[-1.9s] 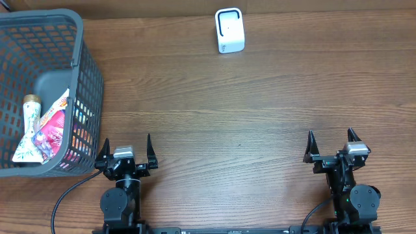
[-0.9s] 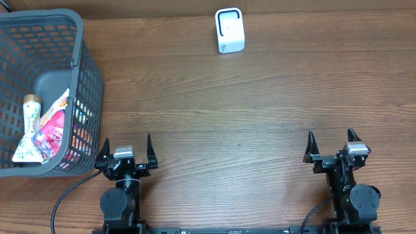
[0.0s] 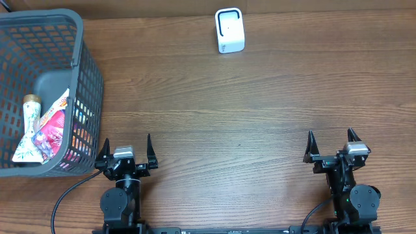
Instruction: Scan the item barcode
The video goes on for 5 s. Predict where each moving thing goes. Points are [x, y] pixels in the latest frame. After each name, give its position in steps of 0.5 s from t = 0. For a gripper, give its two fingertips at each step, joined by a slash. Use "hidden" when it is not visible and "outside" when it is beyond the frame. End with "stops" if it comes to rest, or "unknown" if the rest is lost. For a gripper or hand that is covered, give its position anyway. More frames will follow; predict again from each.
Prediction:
robot's left gripper: [109, 140]/[144, 136] [162, 135]/[182, 153] [117, 133]/[154, 140] [42, 70]/[93, 55] outside outside/[25, 86] [24, 135]/[51, 108] [36, 136]/[60, 111] [50, 140]/[65, 123] [56, 151]/[77, 128] [66, 142]/[66, 142]

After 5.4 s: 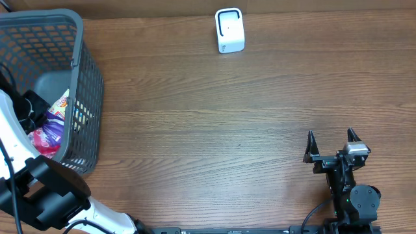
pink and purple liner pack: [47, 133] [30, 96] [87, 77] [145, 88] [171, 108] [198, 129] stops
robot's left gripper: [44, 125]/[45, 125] [13, 90]/[13, 89] [67, 65]/[67, 65] [172, 104]/[172, 104] [188, 123]/[200, 122] [179, 119]/[213, 114] [184, 123]/[220, 120] [197, 108]/[232, 104] [210, 62]/[247, 61] stops

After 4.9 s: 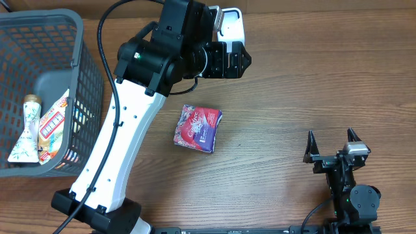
robot's left gripper: [210, 62]/[247, 61] [206, 62]/[242, 60] [95, 43]/[126, 23] outside/[22, 61] [19, 120]/[42, 90] [28, 125]/[50, 98] stops

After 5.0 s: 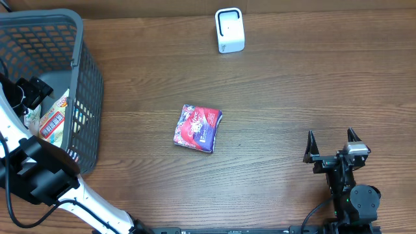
robot's left gripper: [30, 126]/[52, 99] [30, 126]/[52, 99] [30, 126]/[52, 99] [30, 126]/[52, 99] [30, 126]/[52, 99] [33, 124]/[53, 96] [55, 124]/[68, 93] [13, 136]/[32, 100] [28, 124]/[38, 104] [40, 123]/[65, 100] [42, 126]/[67, 104]

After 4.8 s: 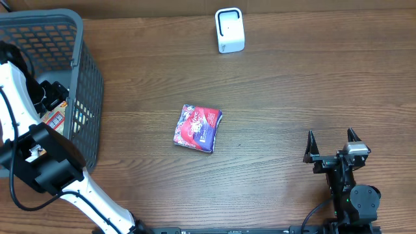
yellow snack bag: [59, 126] [59, 126] [59, 126] [58, 127] [49, 124] [27, 107] [18, 68] [129, 43] [250, 124] [313, 152] [334, 162]
robot's left gripper: [42, 128]/[68, 106] [43, 122]/[68, 101] [62, 125]/[85, 104] [71, 121]/[74, 119] [61, 115]/[61, 115] [29, 86]/[29, 86] [12, 64]/[12, 64] [119, 35]/[120, 35] [225, 65]/[225, 65] [226, 74]/[227, 74] [146, 50]/[186, 45]

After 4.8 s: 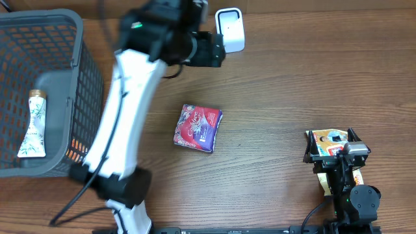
small orange and white packet: [78, 151] [78, 151] [78, 151] [78, 151] [78, 151] [78, 151] [78, 148] [56, 121] [82, 69] [141, 64] [195, 96]
robot's left gripper: [188, 56]/[221, 55] [31, 72]/[71, 46] outside/[3, 81] [15, 124]/[39, 92] [39, 141]/[62, 113] [67, 154]/[84, 132] [81, 150]/[86, 144] [63, 128]/[64, 127] [56, 56]/[57, 55] [170, 49]/[171, 48] [232, 103]/[233, 103]

